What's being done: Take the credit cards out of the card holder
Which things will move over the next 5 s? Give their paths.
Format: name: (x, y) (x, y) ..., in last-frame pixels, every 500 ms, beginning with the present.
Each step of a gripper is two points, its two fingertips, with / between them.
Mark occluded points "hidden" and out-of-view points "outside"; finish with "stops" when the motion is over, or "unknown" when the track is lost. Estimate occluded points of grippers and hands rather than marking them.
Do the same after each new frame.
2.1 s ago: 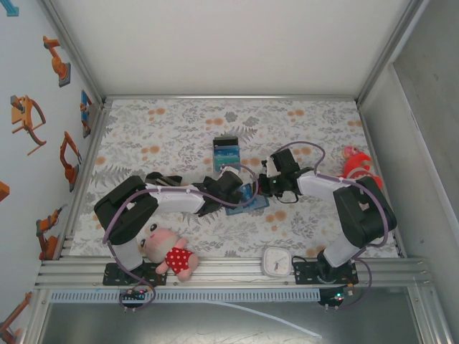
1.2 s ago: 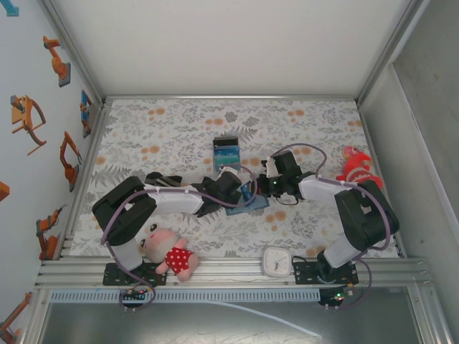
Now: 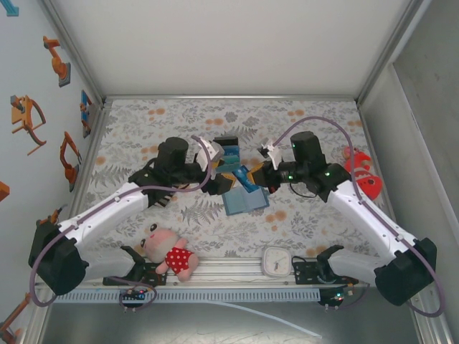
blue credit card: (246, 179) (243, 186) (237, 181) (233, 170) (236, 167) (242, 171) (242, 180) (241, 182) (235, 175) (218, 153) (222, 150)
robot's left gripper: (225, 163)/(235, 179) (239, 182)/(239, 184) (233, 183)/(233, 183) (229, 169)/(229, 169) (233, 165)/(233, 165) (223, 153)/(231, 167) (231, 166)/(237, 180) (238, 175)/(239, 180) (235, 172)/(235, 172) (219, 151)/(219, 151) (224, 143)/(224, 143)
robot's right gripper: (249, 175)/(249, 175) (244, 182)/(244, 182) (250, 176)/(258, 168) (244, 170)/(251, 163) (240, 165)/(240, 165) (244, 171)/(244, 171) (243, 181)/(243, 181) (241, 183)/(241, 183) (244, 181)/(247, 173) (259, 166)/(270, 159) (266, 166)/(278, 162)

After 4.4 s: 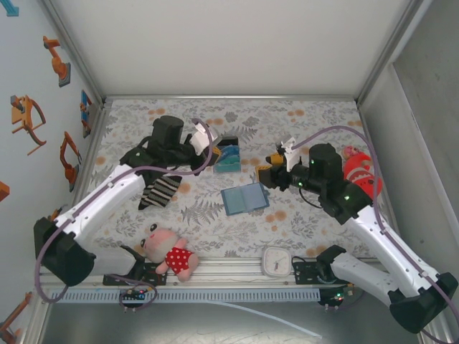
blue credit card: (217, 154) (222, 150) (226, 147) (227, 150) stops
robot's left gripper: (220, 153)/(220, 153) (222, 144)/(222, 144) (227, 145)/(227, 145) (227, 150)/(227, 150) (228, 148)/(228, 148) (229, 150)/(229, 151) (228, 144)/(230, 153) (221, 127)/(229, 148) (201, 132)/(218, 148) (170, 151)/(192, 151) (147, 166)/(169, 156)
robot's right gripper: (257, 168)/(267, 160) (265, 165)/(277, 162) (266, 165)/(281, 162) (268, 164)/(285, 160) (267, 164)/(284, 161) (267, 165)/(283, 162) (266, 166)/(281, 163) (264, 170)/(278, 167) (253, 180)/(269, 175) (243, 196)/(257, 191) (234, 205)/(246, 200)

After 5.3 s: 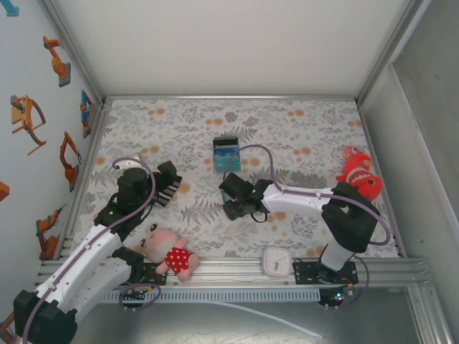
robot's left gripper: (146, 173)/(167, 163) (146, 174)/(167, 164) (147, 175)/(168, 165) (149, 171)/(170, 162) (163, 165)/(188, 160) (191, 169)/(216, 172) (201, 182)/(225, 188) (206, 189)/(229, 196) stops
robot's right gripper: (232, 210)/(243, 203) (229, 207)/(242, 199) (233, 205)/(242, 200) (237, 203)/(243, 200) (249, 197)/(256, 194) (266, 189)/(275, 187) (260, 188)/(267, 188) (248, 191)/(252, 192) (245, 195)/(248, 195) stops

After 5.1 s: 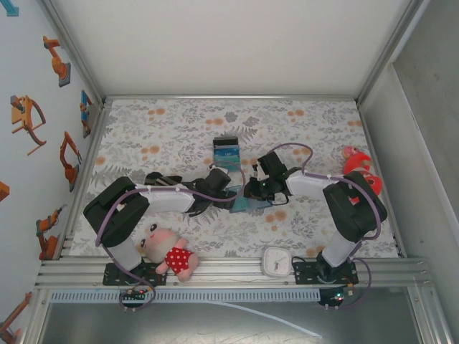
teal credit card: (240, 199) (240, 199) (240, 199) (240, 199) (240, 199) (241, 198) (244, 197) (246, 196) (248, 194) stops
robot's left gripper: (209, 189)/(231, 196) (209, 189)/(231, 196) (208, 189)/(230, 196) (207, 189)/(230, 196) (207, 188)/(230, 195) (209, 188)/(231, 196) (209, 187)/(231, 196) (218, 180)/(240, 189) (216, 183)/(238, 193) stops
robot's right gripper: (246, 195)/(248, 196) (246, 196)/(247, 196) (245, 195)/(246, 196) (243, 195)/(245, 196) (245, 196)/(245, 196) (251, 195)/(251, 195) (253, 193)/(253, 193) (253, 194)/(253, 194) (255, 190)/(255, 190) (247, 191)/(249, 192) (252, 190)/(252, 190)

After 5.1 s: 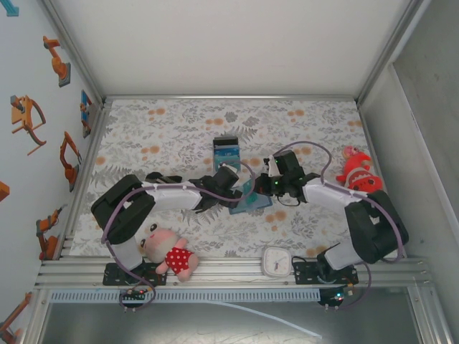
teal credit card: (250, 191) (247, 190) (245, 189) (242, 188) (234, 181) (227, 171) (227, 169) (231, 174) (235, 179) (235, 184) (234, 181)
robot's left gripper: (215, 184)/(236, 194) (207, 168)/(231, 177) (214, 166)/(230, 178) (231, 180)/(235, 186) (232, 184)/(232, 184) (218, 174)/(218, 174) (222, 169)/(222, 169) (221, 169)/(224, 173) (212, 161)/(221, 177) (231, 171)/(235, 182) (237, 183)/(237, 183)
robot's right gripper: (254, 187)/(254, 187) (259, 179)/(259, 179) (247, 176)/(247, 176) (242, 184)/(242, 184) (244, 181)/(249, 174) (243, 173)/(253, 165) (234, 170)/(237, 164) (235, 167)/(235, 167) (240, 177)/(240, 177) (240, 185)/(240, 185) (240, 186)/(240, 186)

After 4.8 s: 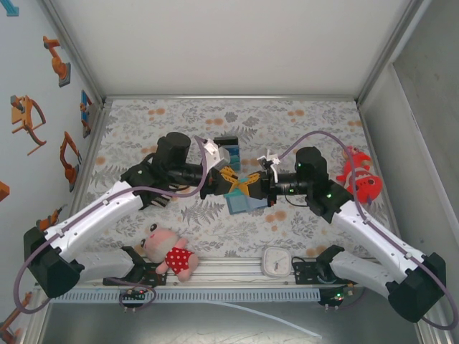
teal credit card: (236, 187) (230, 171) (225, 155) (224, 153) (227, 156) (227, 158) stops
robot's left gripper: (237, 179)/(238, 183) (233, 180)/(233, 180) (221, 153)/(221, 153) (228, 150)/(228, 150) (230, 154)/(230, 154) (232, 156)/(232, 156) (231, 152)/(232, 159) (211, 146)/(222, 164) (175, 158)/(198, 166) (161, 158)/(185, 157) (160, 159)/(183, 155)
robot's right gripper: (240, 186)/(240, 186) (242, 184)/(246, 176) (262, 169)/(281, 161) (267, 166)/(294, 160) (266, 167)/(292, 161) (266, 167)/(292, 161) (265, 171)/(289, 165) (256, 184)/(271, 180) (237, 202)/(250, 196) (232, 203)/(244, 198) (233, 205)/(244, 199)

